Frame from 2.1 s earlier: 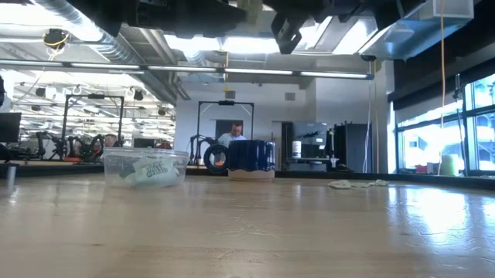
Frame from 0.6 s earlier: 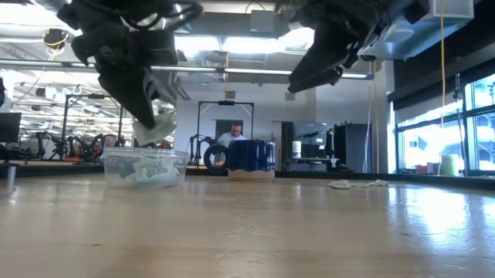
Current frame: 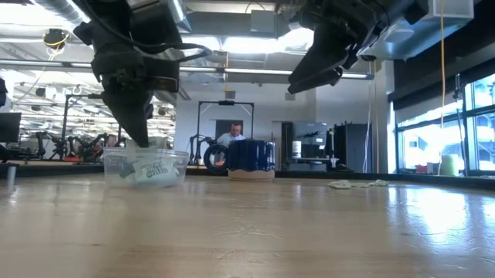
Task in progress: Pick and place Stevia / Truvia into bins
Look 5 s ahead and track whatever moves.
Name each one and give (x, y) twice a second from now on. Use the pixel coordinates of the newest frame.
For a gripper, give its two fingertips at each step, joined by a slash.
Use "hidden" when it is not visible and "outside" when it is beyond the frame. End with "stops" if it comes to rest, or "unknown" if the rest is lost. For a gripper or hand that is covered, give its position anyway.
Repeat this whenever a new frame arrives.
pale green sweetener packet: (147, 151) (143, 161) (139, 166) stops
pale green sweetener packet: (340, 185) (340, 185) (340, 185) (340, 185) (340, 184) (337, 179) (309, 153) (268, 72) (258, 48) (257, 48) (246, 72)
robot's left gripper: (145, 149)/(144, 148) (162, 133)/(162, 132) (196, 98)/(196, 96) (196, 98)/(196, 96) (196, 98)/(196, 96) (196, 98)/(196, 96) (208, 87)/(206, 86) (250, 57)/(243, 64) (255, 50)/(250, 56) (253, 53)/(253, 53) (246, 69)/(246, 69)
robot's right gripper: (291, 82)/(290, 90) (305, 98)/(302, 103) (332, 150)/(332, 150) (344, 174)/(343, 173) (342, 189)/(341, 187) (344, 191)/(344, 191) (311, 155)/(311, 155) (272, 59)/(271, 60) (262, 38)/(262, 38) (263, 38)/(262, 39) (277, 72)/(275, 84)

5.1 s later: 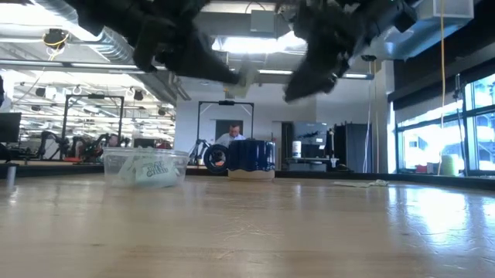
pale green sweetener packet: (242, 79) (149, 152) (148, 162) stops
pale green sweetener packet: (350, 184) (350, 184) (350, 184) (350, 184) (350, 184) (350, 184) (351, 182) (329, 147) (290, 70) (267, 7) hidden
robot's left gripper: (239, 80)/(238, 80) (142, 148)/(142, 148) (148, 150)/(148, 149) (156, 139)/(156, 138) (174, 114)/(176, 112) (174, 114)/(175, 112) (174, 114)/(175, 112) (181, 108)/(181, 106) (236, 71)/(233, 66) (262, 11)/(256, 3) outside
robot's right gripper: (285, 90)/(286, 99) (302, 114)/(305, 117) (302, 114)/(305, 117) (317, 126)/(320, 126) (329, 159)/(335, 156) (340, 186)/(344, 183) (342, 185)/(343, 184) (334, 165)/(334, 165) (281, 27)/(281, 27) outside outside

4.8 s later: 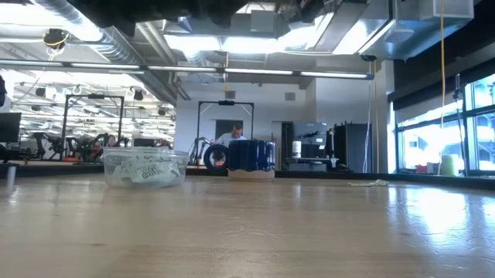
pale green sweetener packet: hidden hidden hidden hidden hidden hidden (200, 122) (159, 146) (154, 158) (153, 168) (153, 168)
robot's left gripper: outside outside outside outside outside outside (210, 105)/(210, 105) (162, 140)/(162, 140) (163, 144)/(163, 142) (177, 120)/(177, 118) (176, 119)/(177, 118)
robot's right gripper: outside outside outside outside outside outside (307, 51)/(308, 59) (303, 62)/(305, 69) (315, 86)/(318, 90) (337, 132)/(340, 132) (356, 181)/(360, 179)

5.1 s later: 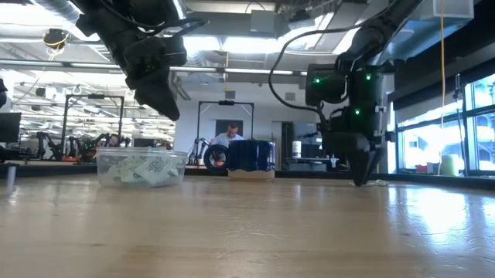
pale green sweetener packet: (362, 185) (363, 183) (316, 143) (265, 40) (252, 11) (249, 4) (239, 14) (189, 75) (142, 138) (147, 151) (150, 150)
robot's left gripper: (176, 119)/(177, 117) (176, 120)/(177, 118) (199, 99)/(197, 98) (233, 58)/(227, 55) (246, 33)/(238, 26) (245, 9)/(239, 2) (241, 10)/(241, 10) (177, 109)/(177, 109) (134, 136)/(134, 136) (144, 148)/(143, 147) (167, 129)/(166, 127)
robot's right gripper: (357, 184)/(361, 182) (359, 185)/(361, 184) (330, 150)/(330, 151) (270, 14)/(270, 15) outside outside outside/(265, 1) (307, 95)/(308, 105) (322, 118)/(326, 123) (328, 121)/(331, 125) (334, 126)/(336, 128)

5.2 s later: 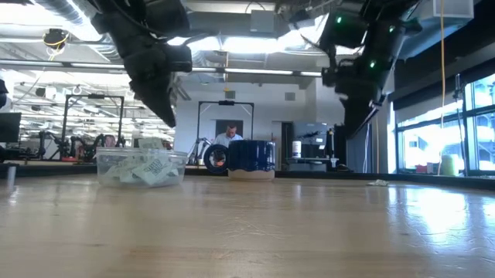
pale green sweetener packet: (377, 183) (377, 183) (377, 183) (340, 126) (302, 70) (265, 13) (265, 5) hidden hidden (210, 51) (146, 131)
robot's left gripper: (172, 127)/(171, 125) (186, 116)/(185, 113) (183, 118)/(182, 115) (183, 118)/(182, 115) (197, 106)/(195, 103) (229, 63)/(220, 58) (256, 23)/(245, 11) outside outside (216, 48)/(215, 47) (142, 131)/(141, 131)
robot's right gripper: (345, 138)/(349, 137) (369, 173)/(374, 170) (377, 184)/(380, 183) (380, 185)/(380, 185) (342, 160)/(342, 160) (278, 9)/(278, 9) outside outside outside (289, 16)/(278, 37) (292, 36)/(281, 57)

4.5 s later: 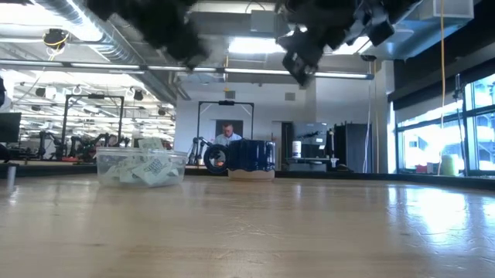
pale green sweetener packet: (152, 150) (152, 151) (152, 156) (151, 161) (151, 166) stops
pale green sweetener packet: (210, 51) (146, 131) (142, 146) (139, 158) (138, 167) stops
robot's left gripper: (216, 48)/(215, 47) (142, 131)/(141, 131) (141, 146)/(139, 144) (163, 135)/(160, 135) (153, 166)/(150, 168) (169, 138)/(166, 139) (181, 64)/(180, 62) (164, 53)/(162, 49) (146, 60)/(144, 57) (136, 69)/(134, 66) (136, 79)/(134, 76)
robot's right gripper: (289, 16)/(278, 37) (292, 36)/(281, 57) (293, 38)/(282, 59) (295, 46)/(285, 66) (295, 51)/(285, 70) (295, 51)/(286, 70) (336, 44)/(326, 55) (359, 67)/(351, 76) (369, 73)/(363, 82) (376, 76)/(370, 84) (380, 83)/(374, 90)

